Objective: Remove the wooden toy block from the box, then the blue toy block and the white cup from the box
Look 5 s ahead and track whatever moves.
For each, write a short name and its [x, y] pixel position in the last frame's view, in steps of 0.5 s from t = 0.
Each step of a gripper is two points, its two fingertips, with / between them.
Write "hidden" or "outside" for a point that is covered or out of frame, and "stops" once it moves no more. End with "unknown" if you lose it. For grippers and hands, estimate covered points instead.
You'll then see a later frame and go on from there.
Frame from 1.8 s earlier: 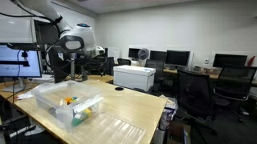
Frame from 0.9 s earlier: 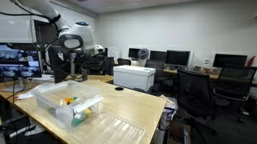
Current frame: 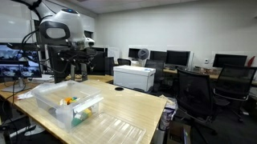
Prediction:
wooden toy block: [82, 107] [82, 107] [82, 107] [82, 107] [83, 108] [83, 108] [84, 108] [86, 107] [87, 93] [89, 79] [109, 74]
clear plastic box: [67, 104] [67, 104] [67, 104] [67, 104] [68, 104] [68, 105] [69, 105] [72, 103] stops
gripper: [91, 71]/[78, 70] [84, 75]/[70, 73] [86, 78]/[73, 75] [85, 87]/[73, 84] [91, 91]/[79, 88] [93, 98]/[81, 96] [94, 107]/[82, 104] [94, 106]/[83, 103] [89, 97]/[78, 95] [94, 82]/[82, 80] [117, 77]/[107, 72]

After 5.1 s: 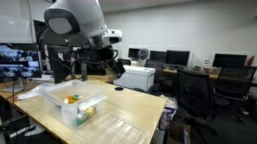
wooden toy block: [112, 74] [116, 98] [108, 111] [104, 112] stops
gripper: [119, 78]/[109, 73] [121, 106]/[113, 96] [113, 118]/[106, 107] [107, 114]/[100, 104] [114, 105]/[107, 94] [109, 88]/[100, 81] [93, 88]/[81, 84] [85, 93]/[72, 90] [86, 100]/[73, 98] [87, 104]/[74, 102] [87, 104]/[80, 103]

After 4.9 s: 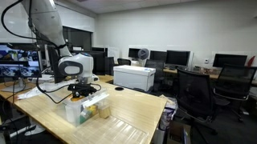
blue toy block: [82, 109] [83, 101] [84, 92] [86, 83] [94, 88] [102, 102] [101, 122] [94, 136] stops
gripper: [87, 104]/[78, 103] [89, 100]/[84, 100] [89, 91]/[84, 91] [89, 85]/[84, 85] [100, 75]/[96, 75] [109, 103]/[104, 99] [112, 116]/[106, 112] [115, 115]/[103, 107] [112, 91]/[99, 87] [89, 92]/[75, 90] [85, 96]/[70, 95]

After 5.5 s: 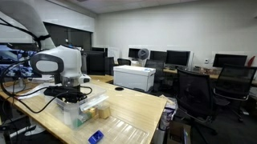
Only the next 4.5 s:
blue toy block: [96, 137] [97, 138] [97, 138] [97, 138] [100, 139] [108, 142] [110, 142] stops
white cup: [71, 114] [74, 110] [82, 94] [91, 82] [92, 99] [85, 132] stops
gripper: [80, 113]/[65, 111] [81, 111]/[70, 109] [89, 92]/[79, 92] [99, 79]/[88, 79] [104, 81]/[92, 79] stops

